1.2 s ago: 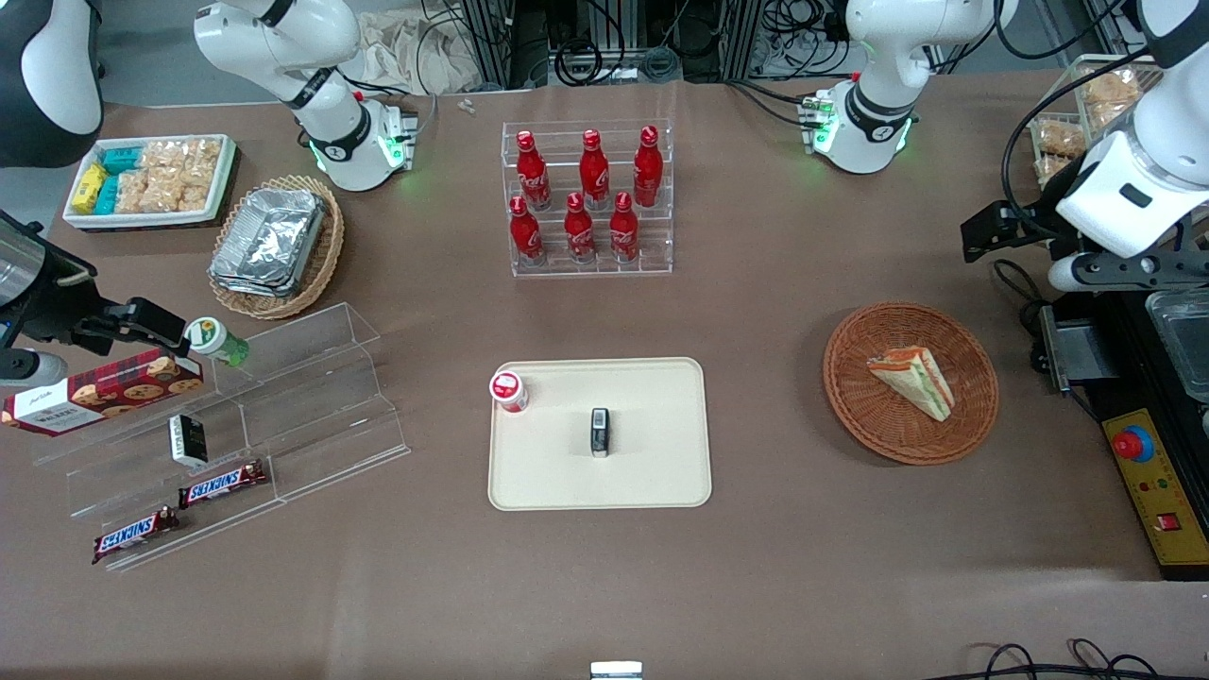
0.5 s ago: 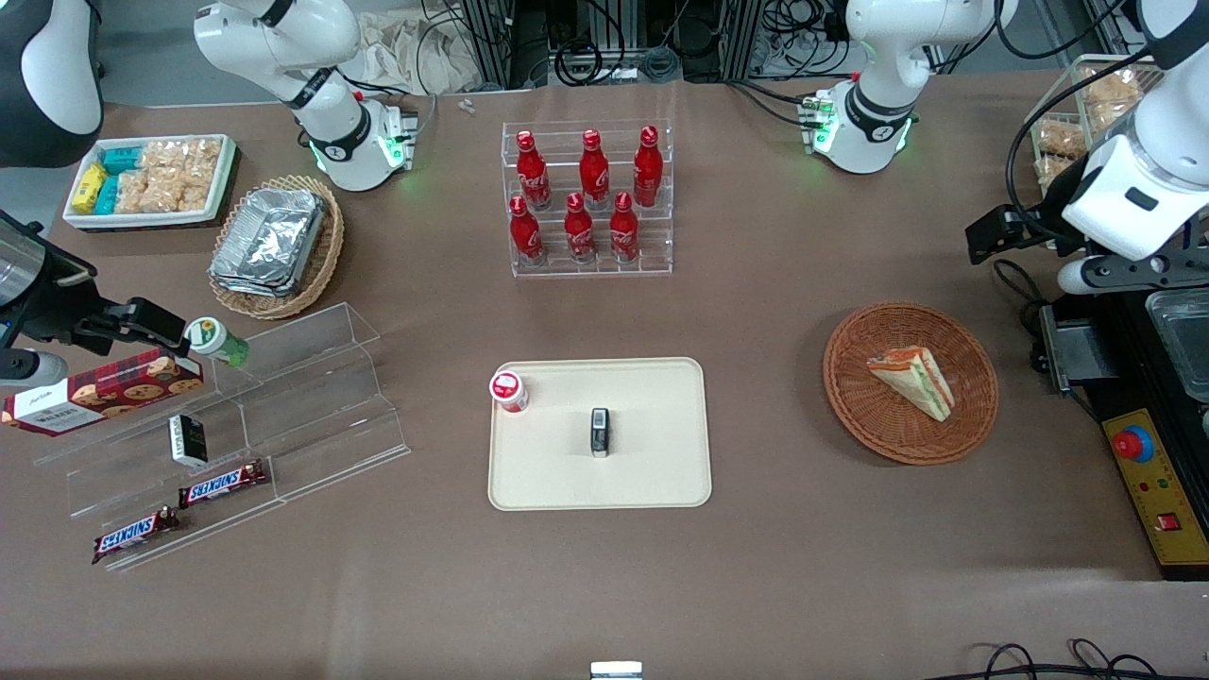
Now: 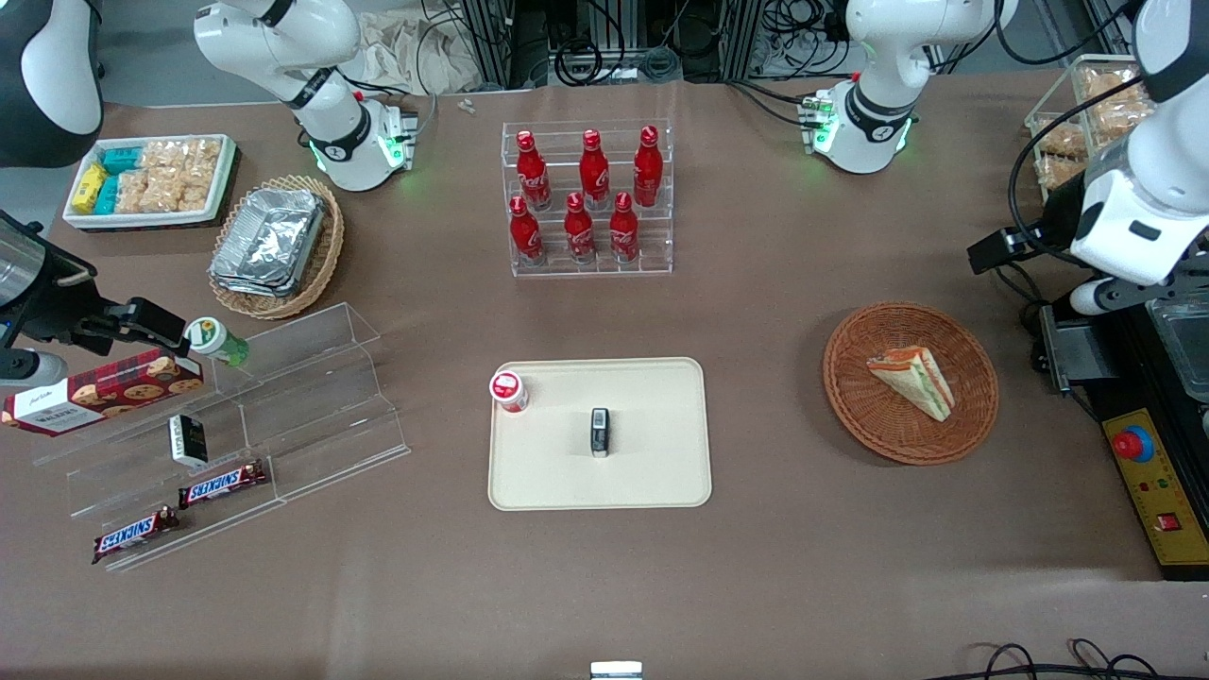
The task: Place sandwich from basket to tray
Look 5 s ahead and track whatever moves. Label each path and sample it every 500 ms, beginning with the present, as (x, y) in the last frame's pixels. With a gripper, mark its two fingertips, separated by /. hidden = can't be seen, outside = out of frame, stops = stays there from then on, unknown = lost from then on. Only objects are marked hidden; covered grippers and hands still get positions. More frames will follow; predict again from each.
triangular sandwich: (914, 380) (914, 380) (914, 380) (914, 380) (914, 380) (914, 380) (914, 380) (914, 380) (916, 381) (928, 376) (939, 348)
gripper: (976, 270)/(1046, 249) (971, 302)/(1031, 271) (969, 318)/(1022, 285) (969, 324)/(1019, 290) (961, 331)/(1008, 296) (935, 358)/(974, 322) (914, 377)/(949, 339) (903, 386)/(934, 349) (898, 392)/(921, 363) (916, 383)/(926, 370) (944, 337)/(954, 330)

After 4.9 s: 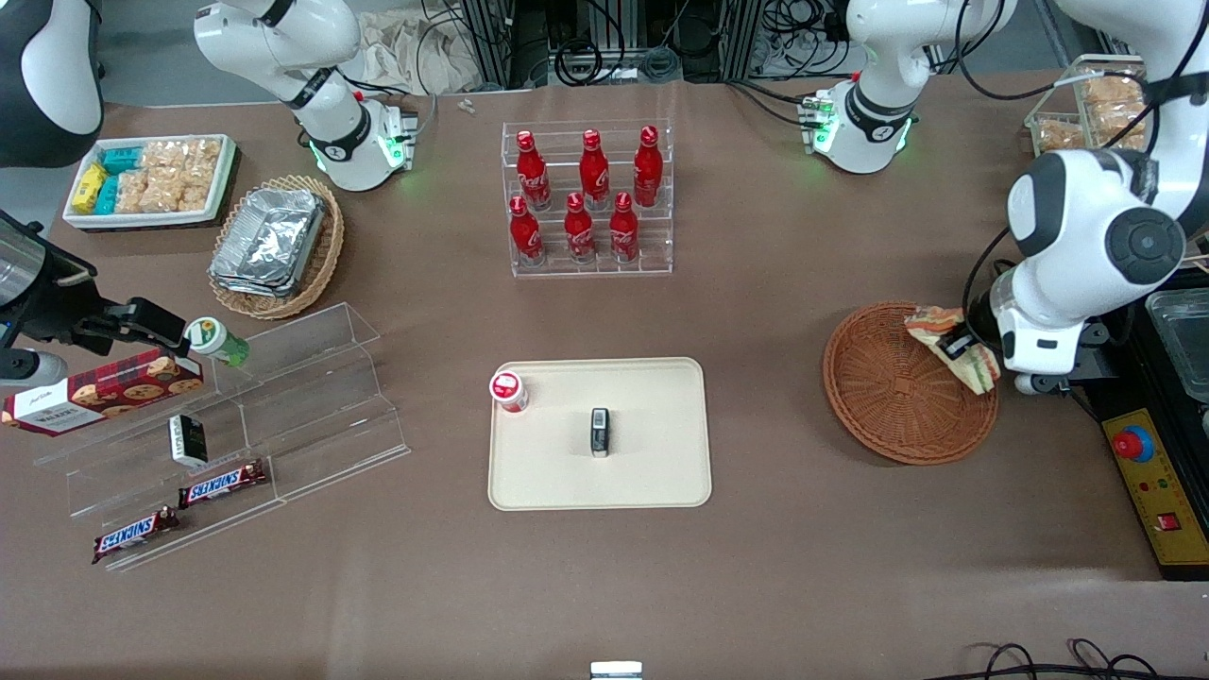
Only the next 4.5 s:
triangular sandwich: (956, 348) (878, 349) (811, 360) (757, 384) (703, 408) (684, 416) stops
gripper: (945, 344)/(954, 337) (872, 330)/(884, 327) (794, 329)/(807, 329) (727, 362)/(740, 363) (685, 392)/(696, 393) (675, 401)/(687, 402) (660, 410)/(705, 415) (708, 396)/(769, 396) (811, 351)/(879, 349) (922, 300)/(996, 296)

